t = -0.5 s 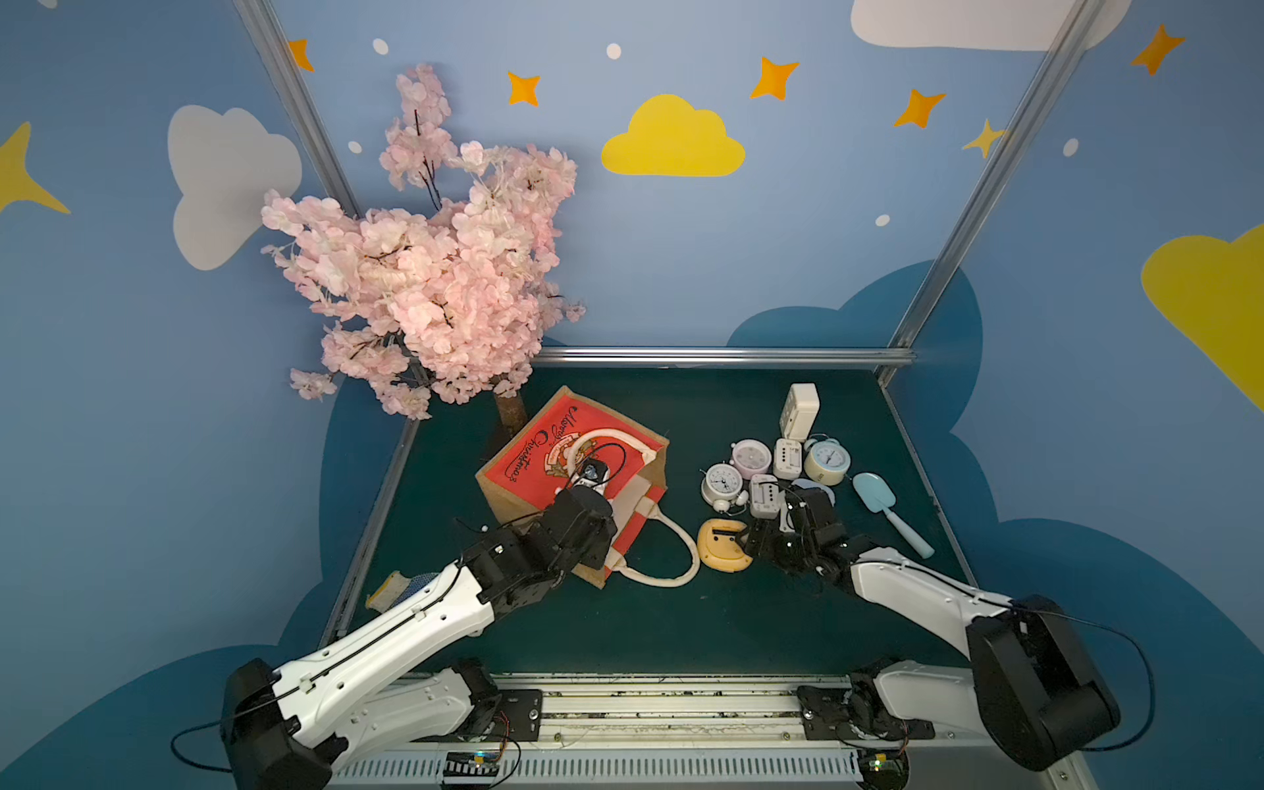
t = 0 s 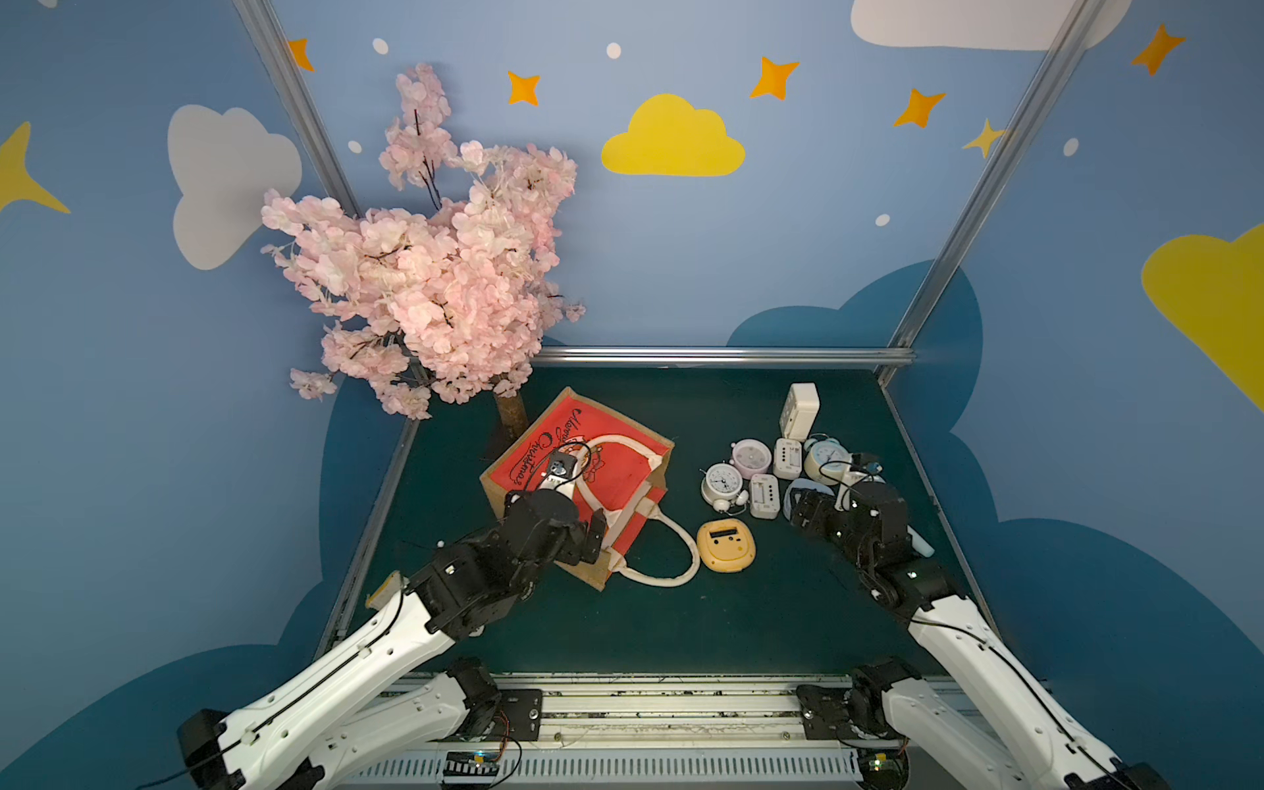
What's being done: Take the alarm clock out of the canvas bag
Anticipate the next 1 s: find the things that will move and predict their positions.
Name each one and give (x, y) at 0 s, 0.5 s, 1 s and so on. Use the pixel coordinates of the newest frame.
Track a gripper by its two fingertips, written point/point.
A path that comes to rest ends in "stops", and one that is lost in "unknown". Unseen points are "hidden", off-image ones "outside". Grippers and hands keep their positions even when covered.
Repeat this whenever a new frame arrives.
robot's left gripper: (542, 496)/(598, 513) (445, 499)/(501, 489) (461, 485)/(507, 474)

